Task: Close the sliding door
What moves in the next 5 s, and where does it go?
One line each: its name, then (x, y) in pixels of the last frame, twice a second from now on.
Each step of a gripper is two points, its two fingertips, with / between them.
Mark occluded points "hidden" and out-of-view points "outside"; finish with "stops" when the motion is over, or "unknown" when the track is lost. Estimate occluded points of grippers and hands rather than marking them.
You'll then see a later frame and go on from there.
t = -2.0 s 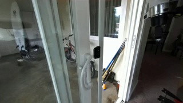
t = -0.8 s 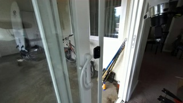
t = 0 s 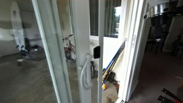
gripper: (159, 44)/(158, 45) (159, 44)/(158, 45) (155, 40)/(155, 41) (144, 28)/(144, 33) (133, 31)/(131, 36) (127, 36)/(126, 42) (125, 36)/(124, 42) (125, 36)/(124, 42) (123, 43)/(123, 49) (121, 49)/(121, 55) (118, 51)/(119, 59)

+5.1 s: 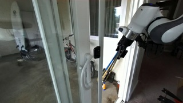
gripper: (117, 51)/(118, 58) (114, 49)/(116, 57) (114, 48)/(116, 56) (114, 48)/(116, 56) (114, 48)/(116, 56) (112, 44)/(113, 52) (110, 44)/(111, 51) (109, 44)/(109, 51) (107, 38)/(107, 45) (109, 41)/(108, 47) (108, 46)/(107, 52)

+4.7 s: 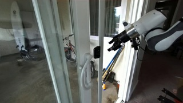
sliding screen door with black handle: (51, 51) (51, 51) (51, 51) (51, 51) (51, 51) (52, 51) (53, 51) (55, 51) (58, 51) (61, 51) (65, 51)
gripper: (109, 44)/(108, 50) (107, 46)/(106, 52) (103, 43)/(101, 49) (101, 41)/(98, 46) (100, 42)/(97, 48) (100, 41)/(97, 47) (101, 41)/(98, 47) (104, 41)/(101, 46) (109, 39)/(106, 45) (116, 38)/(112, 43) (121, 37)/(117, 41)

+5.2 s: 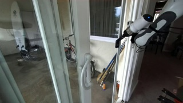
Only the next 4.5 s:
sliding screen door with black handle: (66, 51) (70, 51) (73, 51) (75, 50) stops
gripper: (122, 37)/(118, 41) (126, 36)/(120, 40) (127, 38)/(122, 43) (125, 46)/(122, 51) (122, 46)/(120, 52) (121, 46)/(119, 53) (119, 40)/(117, 47) (120, 40)/(118, 47) (124, 45)/(123, 52) (124, 45)/(124, 53)

